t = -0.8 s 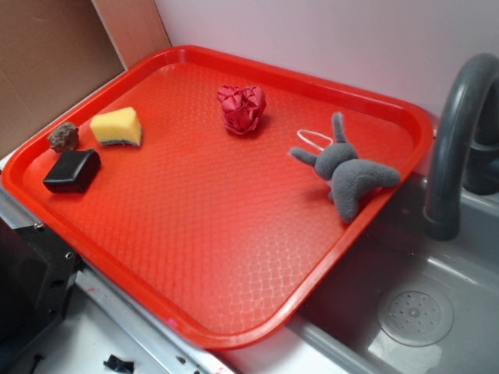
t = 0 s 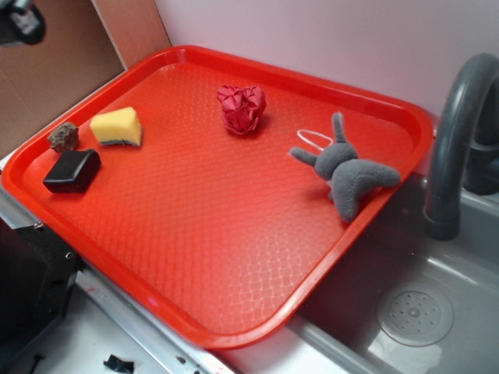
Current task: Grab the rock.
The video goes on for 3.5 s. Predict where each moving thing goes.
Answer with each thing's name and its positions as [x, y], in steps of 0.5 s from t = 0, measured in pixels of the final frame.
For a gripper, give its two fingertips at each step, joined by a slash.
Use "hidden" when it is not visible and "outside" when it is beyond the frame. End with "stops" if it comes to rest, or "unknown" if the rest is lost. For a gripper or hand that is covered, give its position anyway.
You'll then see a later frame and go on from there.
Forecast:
brown rock: [64, 138] [64, 138] [64, 138] [68, 137] [74, 136] [78, 126] [74, 76] [70, 27]
robot's right gripper: outside/[28, 32] [21, 67]/[80, 45] [32, 114]/[78, 84] [29, 148]/[61, 117] [48, 160]/[81, 129] [60, 154]/[87, 130] [56, 131]/[86, 111] [62, 42]/[105, 27]

